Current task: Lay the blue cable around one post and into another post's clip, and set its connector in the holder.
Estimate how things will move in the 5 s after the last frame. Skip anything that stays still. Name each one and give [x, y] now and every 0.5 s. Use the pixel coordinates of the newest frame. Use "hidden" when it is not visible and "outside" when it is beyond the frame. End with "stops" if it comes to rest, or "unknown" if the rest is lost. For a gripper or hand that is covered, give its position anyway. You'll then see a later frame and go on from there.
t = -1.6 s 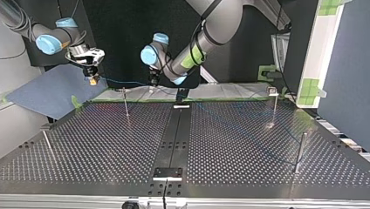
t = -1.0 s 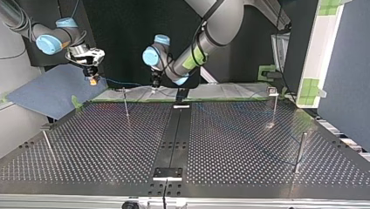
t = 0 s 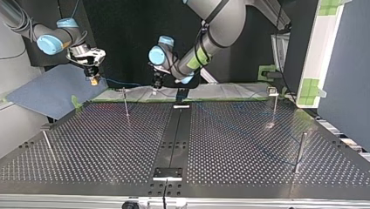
robot's left gripper: [156, 93] [157, 98] [156, 98] [153, 97] [152, 95] [151, 92] [147, 88] [146, 85] [152, 89] [153, 88] [158, 91]

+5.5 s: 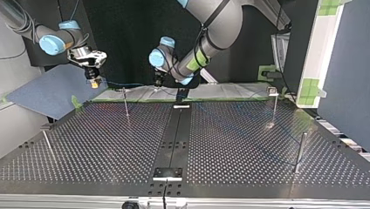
robot's left gripper: [156, 90] [154, 90] [152, 89] [151, 89] [150, 89] [147, 86] [147, 86] [149, 85] [150, 86] [146, 86] [146, 89]

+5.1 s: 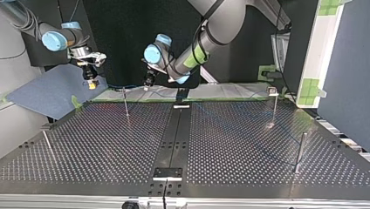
robot's left gripper: [146, 89] [147, 90] [148, 90] [147, 92] [148, 95] [147, 94] [148, 95] [150, 98] [149, 95] [145, 90] [152, 95]

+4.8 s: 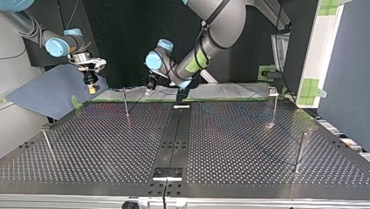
robot's left gripper: [148, 92] [156, 97] [153, 92] [151, 91] [151, 93] [155, 100] [157, 103] [159, 104] stops
robot's right gripper: [94, 89] [95, 89] [96, 89] [96, 89] [95, 89] [94, 91] [93, 92] [92, 94] [95, 95] [93, 99] [91, 101]

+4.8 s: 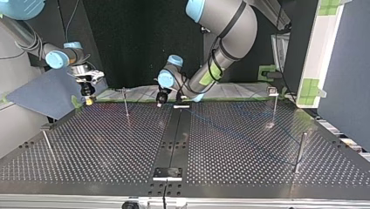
blue cable: [215, 122] [215, 124] [215, 125] [215, 122] [216, 119] [217, 112] stops
robot's left gripper: [159, 106] [162, 109] [165, 112] [167, 113] [166, 110] [160, 97] [140, 88] [130, 84] [128, 86] [132, 86] [132, 86]
robot's right gripper: [91, 100] [91, 102] [87, 104] [81, 104] [79, 103] [85, 101] [92, 100] stops

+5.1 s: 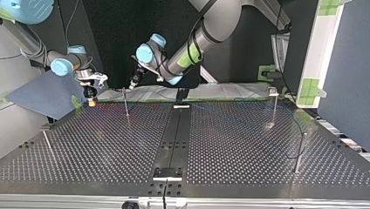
robot's left gripper: [132, 86] [132, 85] [137, 84] [138, 87] [147, 96] [155, 95] [159, 92] [165, 90] [175, 89] [181, 85] [190, 75]

